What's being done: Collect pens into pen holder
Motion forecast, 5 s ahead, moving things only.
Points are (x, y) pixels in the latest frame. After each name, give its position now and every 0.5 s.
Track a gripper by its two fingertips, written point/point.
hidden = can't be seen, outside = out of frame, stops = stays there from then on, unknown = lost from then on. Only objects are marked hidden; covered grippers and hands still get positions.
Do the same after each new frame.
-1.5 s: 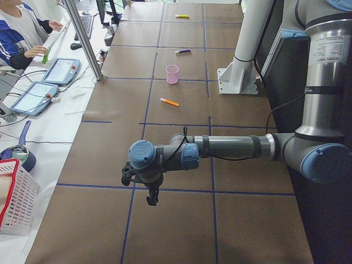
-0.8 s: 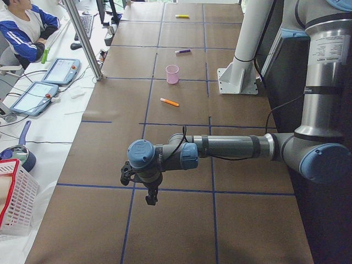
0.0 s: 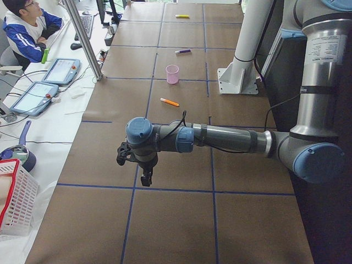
robot's left gripper: (150, 185)/(154, 166) (155, 155)/(157, 139) (165, 140)/(166, 126) (173, 142)/(170, 130) (179, 148)/(176, 135) (184, 148)/(180, 136) (185, 147)/(181, 135) (184, 148)/(181, 137) (184, 149)/(182, 140) (187, 145)/(185, 141) (189, 140)/(189, 140)

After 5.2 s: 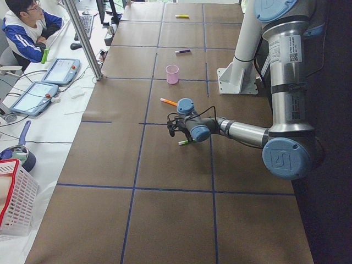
green pen: (189, 141) (189, 141) (189, 141) (189, 140) (190, 140) (190, 139) (183, 122) (172, 96) (167, 75) (166, 56) (167, 58)
robot's left gripper: (189, 140)/(189, 140) (188, 140)/(188, 138) (188, 143)/(186, 136) (186, 144)/(184, 137) (185, 145)/(184, 139) (187, 141)/(186, 139) (183, 127)/(183, 125) (165, 93)/(166, 91) (164, 65)/(165, 64) (161, 49)/(163, 48) (163, 53)/(165, 52)

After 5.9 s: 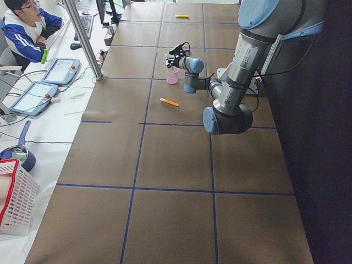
green pen: (171, 63) (171, 67) (172, 71) (172, 74) hidden hidden hidden hidden hidden hidden hidden
robot's left gripper: (167, 60)/(168, 59) (168, 55)/(174, 51) (163, 59)/(173, 51) (149, 62)/(158, 54) (142, 77)/(149, 69) (144, 92)/(150, 83) (147, 103)/(153, 94) (147, 105)/(154, 95) stops
robot's right gripper: (174, 1)/outside (174, 1)/outside (174, 1)/outside (173, 3)/outside (173, 9)/(174, 5) (178, 13)/(177, 9) (178, 14)/(178, 10) (179, 16)/(179, 12) stops

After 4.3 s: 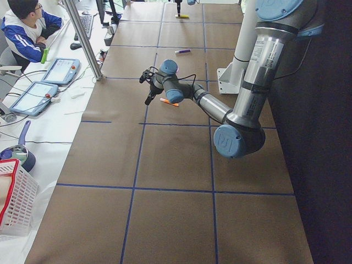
yellow pen: (182, 16) (182, 16) (182, 16) (181, 15) (176, 13) (166, 11) (156, 13) (154, 26) (158, 40) (162, 52) (165, 56)
robot's left gripper: (147, 105)/(154, 95) (148, 107)/(154, 97) (148, 108)/(155, 98) (148, 108)/(155, 98) (148, 108)/(155, 98) (152, 105)/(158, 95) (158, 102)/(164, 93) stops
robot's right gripper: (179, 17)/(179, 13) (179, 17)/(179, 14) (179, 17)/(179, 16) (179, 17)/(179, 16) (175, 16)/(175, 15) (163, 10)/(163, 9) (150, 10)/(149, 10) (149, 23)/(148, 23) (154, 39)/(153, 39) (160, 49)/(159, 49) (164, 55)/(163, 54)

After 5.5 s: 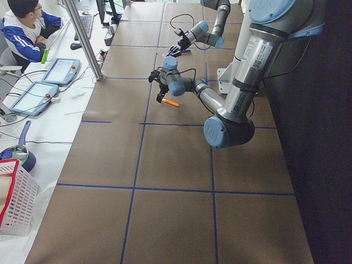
orange pen: (170, 102) (170, 102) (170, 102) (170, 102) (170, 102) (170, 102) (170, 102) (170, 102) (166, 96) hidden hidden
robot's left gripper: (160, 103)/(166, 93) (160, 103)/(166, 94) (159, 101)/(166, 92) (159, 103)/(165, 94) (161, 103)/(167, 94) (162, 104)/(167, 96) (163, 104)/(166, 98) (164, 102)/(165, 101) (161, 99)/(162, 97) (152, 79)/(153, 77) (151, 57)/(152, 55)
robot's right gripper: (165, 60)/(164, 59) (167, 61)/(164, 58) (170, 57)/(165, 52) (170, 52)/(167, 45) (168, 41)/(166, 36) (167, 39)/(166, 33) (167, 38)/(165, 32) (166, 37)/(165, 32) (167, 35)/(166, 30) (169, 35)/(170, 29) (170, 37)/(171, 31)

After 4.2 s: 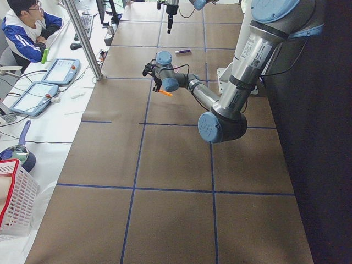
orange pen: (163, 92) hidden hidden hidden hidden (169, 65) (171, 67) (172, 70) hidden hidden hidden
robot's left gripper: (158, 94)/(159, 92) (150, 70)/(151, 68) (153, 53)/(155, 51) (160, 51)/(162, 50) (164, 54)/(166, 53) (166, 59)/(167, 58) (165, 62)/(172, 56) (163, 58)/(172, 50) (154, 56)/(164, 48) (145, 71)/(155, 62) (143, 77)/(153, 68)
robot's right gripper: (168, 34)/(168, 29) (169, 36)/(170, 30) (170, 37)/(171, 31) (170, 38)/(171, 32) (171, 40)/(172, 33) (172, 40)/(172, 34) (171, 40)/(172, 34) (174, 44)/(174, 37) (179, 49)/(178, 41) (181, 51)/(178, 44) (179, 57)/(176, 51)

